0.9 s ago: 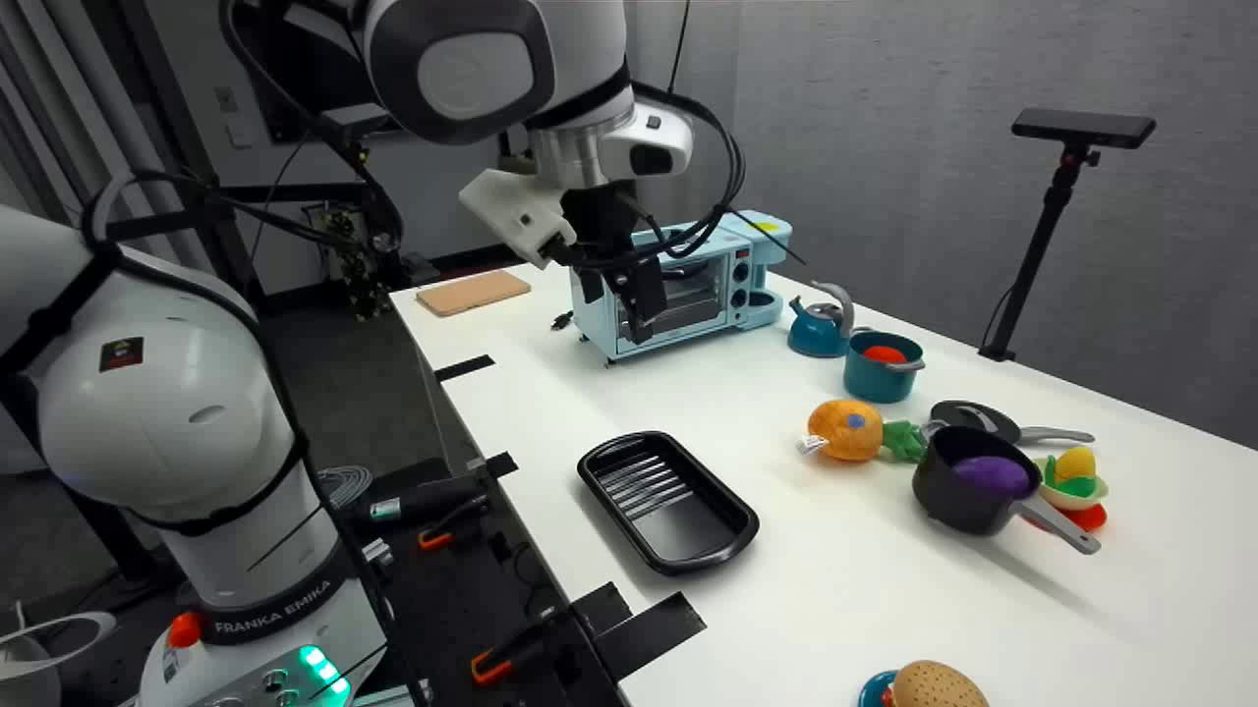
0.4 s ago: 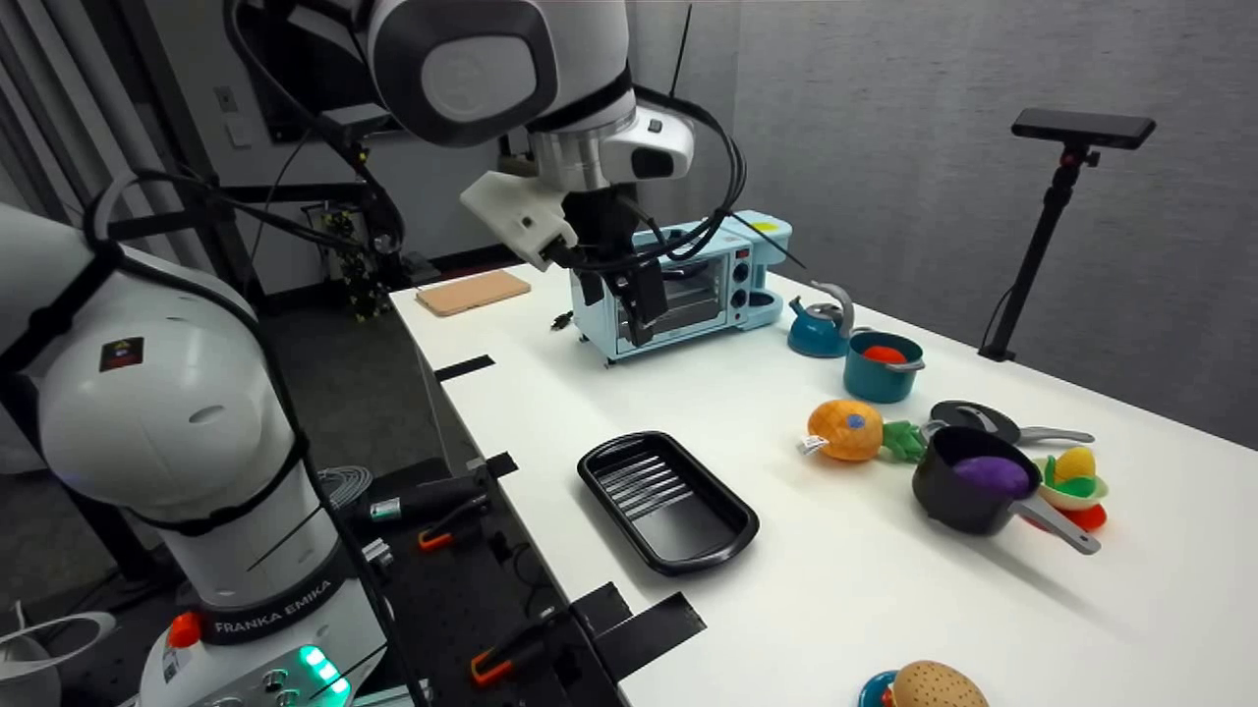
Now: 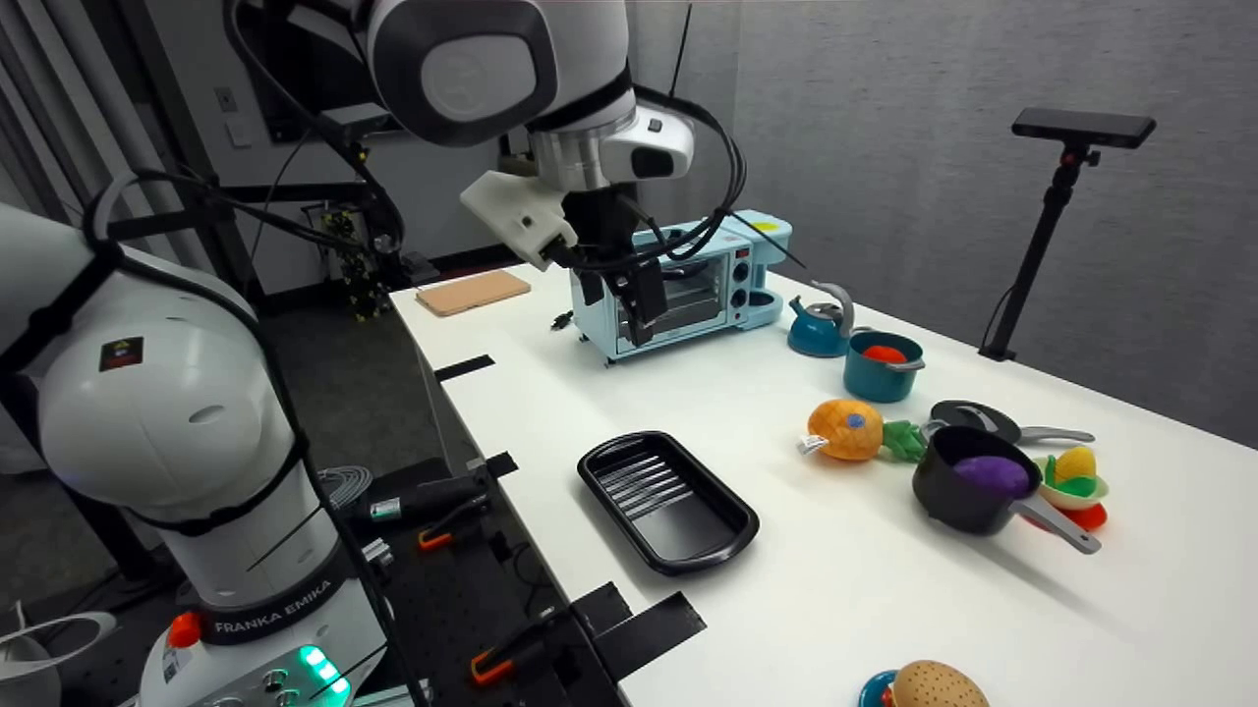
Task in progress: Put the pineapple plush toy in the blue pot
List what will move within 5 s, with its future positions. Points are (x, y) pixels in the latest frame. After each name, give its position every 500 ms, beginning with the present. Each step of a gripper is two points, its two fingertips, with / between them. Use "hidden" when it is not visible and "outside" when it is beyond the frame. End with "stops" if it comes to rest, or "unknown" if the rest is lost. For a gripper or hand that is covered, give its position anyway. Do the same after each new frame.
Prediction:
gripper: (643, 339)/(598, 303) (643, 339)/(598, 303) (643, 339)/(598, 303) (643, 339)/(598, 303) (649, 339)/(604, 303) (673, 345)/(628, 309) (739, 359)/(693, 323) (803, 387)/(755, 351) (813, 390)/(764, 354) stops

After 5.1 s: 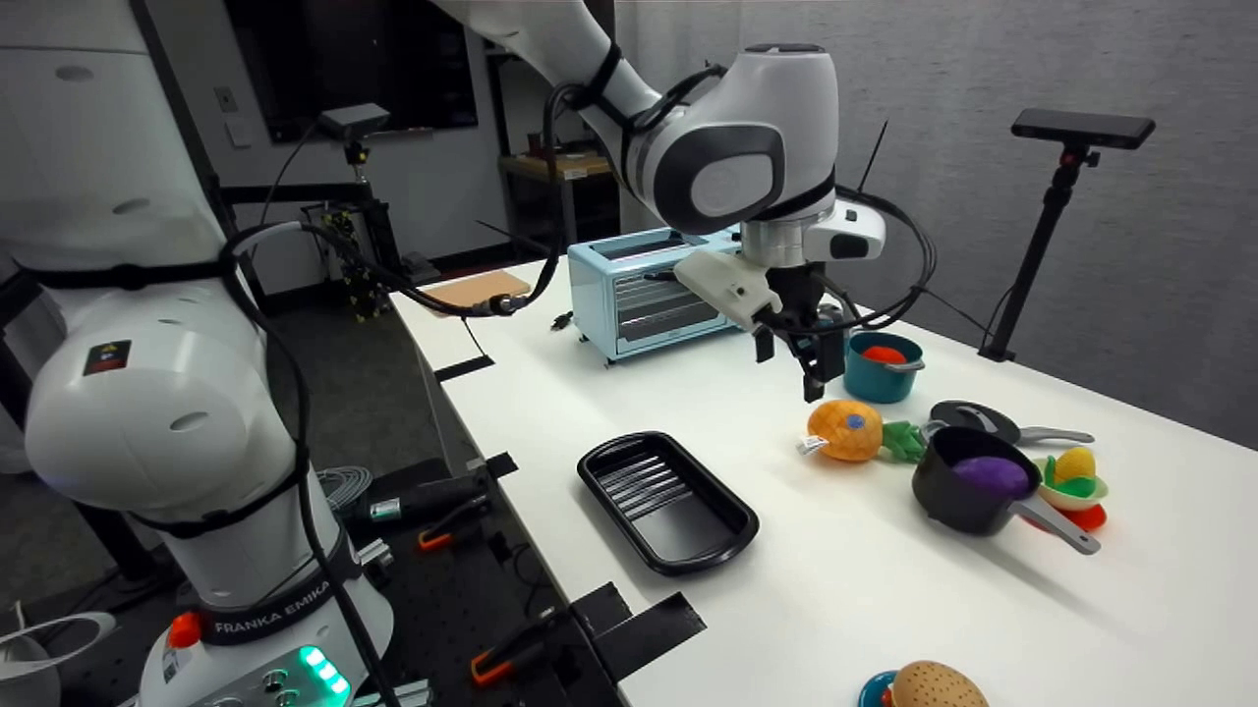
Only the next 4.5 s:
pineapple plush toy: (857, 432) (857, 432) (857, 432) (861, 433) (860, 402) (852, 353) (844, 311) (856, 299) (879, 304) (900, 310)
gripper: (813, 395)/(767, 360) (844, 393)/(797, 362) (868, 416)/(822, 386) (881, 440)/(839, 412) (869, 420)/(852, 409) (858, 361)/(849, 357) (842, 307)/(834, 304) (846, 293)/(838, 290) (887, 300)/(880, 297) (897, 308)/(890, 305)

